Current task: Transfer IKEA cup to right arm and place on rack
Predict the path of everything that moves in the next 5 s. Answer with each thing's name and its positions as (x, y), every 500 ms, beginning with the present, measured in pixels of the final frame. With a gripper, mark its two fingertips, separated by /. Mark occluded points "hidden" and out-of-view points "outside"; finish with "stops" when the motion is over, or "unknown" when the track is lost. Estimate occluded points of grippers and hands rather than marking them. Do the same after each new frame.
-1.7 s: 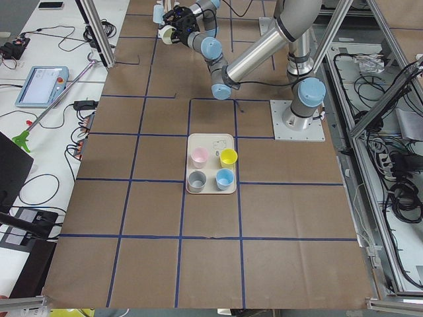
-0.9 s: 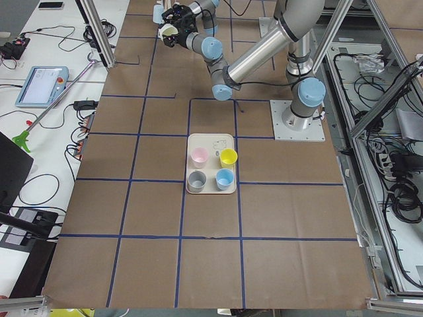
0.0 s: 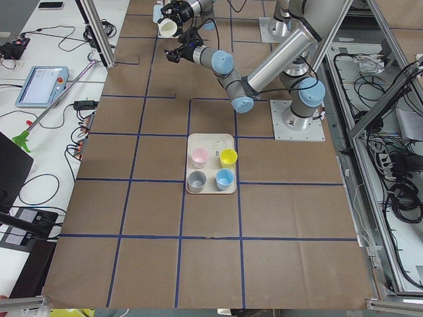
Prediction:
cream plastic cup: (167, 26) (167, 15) (167, 3) hidden hidden hidden hidden hidden hidden hidden hidden
robot's left gripper: (165, 51)/(179, 39) (165, 57)/(175, 42) (168, 61)/(173, 45) (184, 57)/(186, 43) (195, 57)/(196, 44) stops
robot's right gripper: (158, 24)/(163, 35) (161, 14)/(166, 25) outside/(164, 9) outside outside outside outside outside outside outside outside

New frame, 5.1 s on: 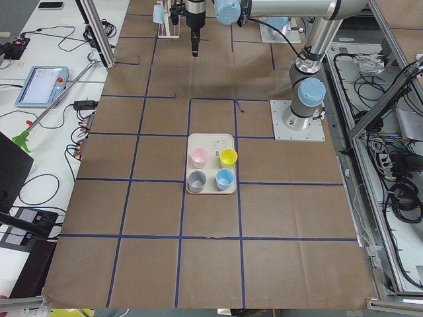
robot's right gripper: outside outside outside outside outside outside outside (198, 0)/outside outside outside outside

